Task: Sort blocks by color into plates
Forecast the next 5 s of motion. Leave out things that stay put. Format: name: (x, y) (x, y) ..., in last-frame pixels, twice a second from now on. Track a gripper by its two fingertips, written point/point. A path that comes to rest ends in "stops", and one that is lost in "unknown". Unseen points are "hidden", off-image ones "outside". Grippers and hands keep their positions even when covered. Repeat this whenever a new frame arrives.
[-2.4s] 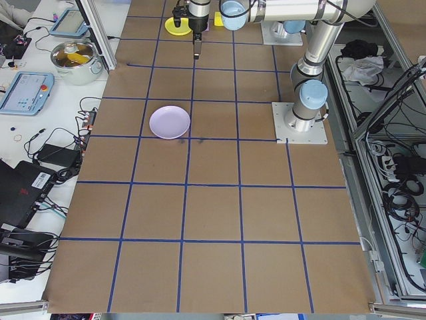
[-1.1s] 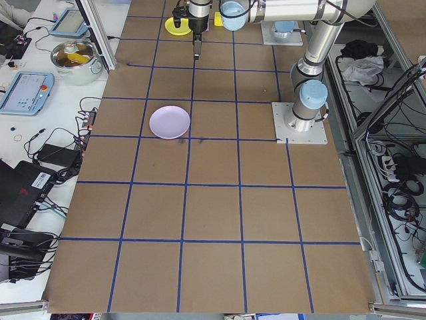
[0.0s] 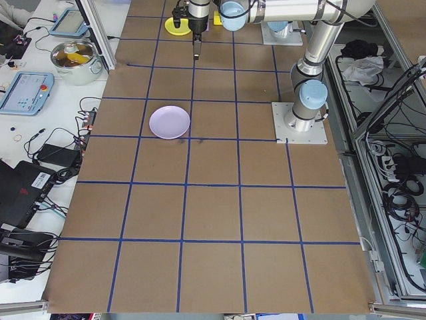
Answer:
purple block: (204, 25) (204, 25) (204, 25) (204, 25) (204, 25) (204, 25) (204, 26) (204, 31) (204, 41) (203, 57) (203, 72)
yellow block: (219, 18) (200, 21) (182, 23) stops
right gripper: (219, 18)/(219, 13) (201, 20)/(201, 16) (183, 23)/(183, 18) (190, 21)/(190, 17) (196, 20)/(196, 15) (201, 19)/(201, 15) (204, 25)/(204, 20) (205, 30)/(205, 25) (205, 41)/(205, 35) (204, 56)/(204, 50) (204, 71)/(204, 65)

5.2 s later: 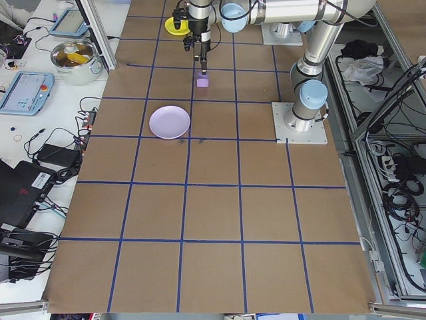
purple block: (202, 79) (201, 81) (200, 81) (200, 81) (200, 81) (200, 81) (201, 81) (195, 86) (182, 99) (168, 112) (164, 116)
left gripper: (196, 61)/(196, 55) (196, 64)/(196, 59) (193, 68)/(193, 62) (190, 72)/(190, 67) (192, 78)/(192, 72) (194, 85)/(194, 78) (196, 85)/(196, 79) (192, 90)/(192, 83) (178, 103)/(178, 96) (164, 116)/(164, 108) (165, 102)/(165, 96)

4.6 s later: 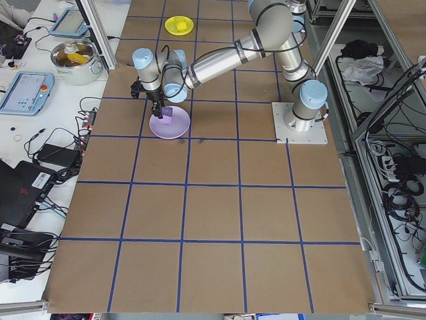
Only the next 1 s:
left gripper: (160, 119)/(161, 111) (166, 98)/(167, 91) (172, 76)/(173, 71)

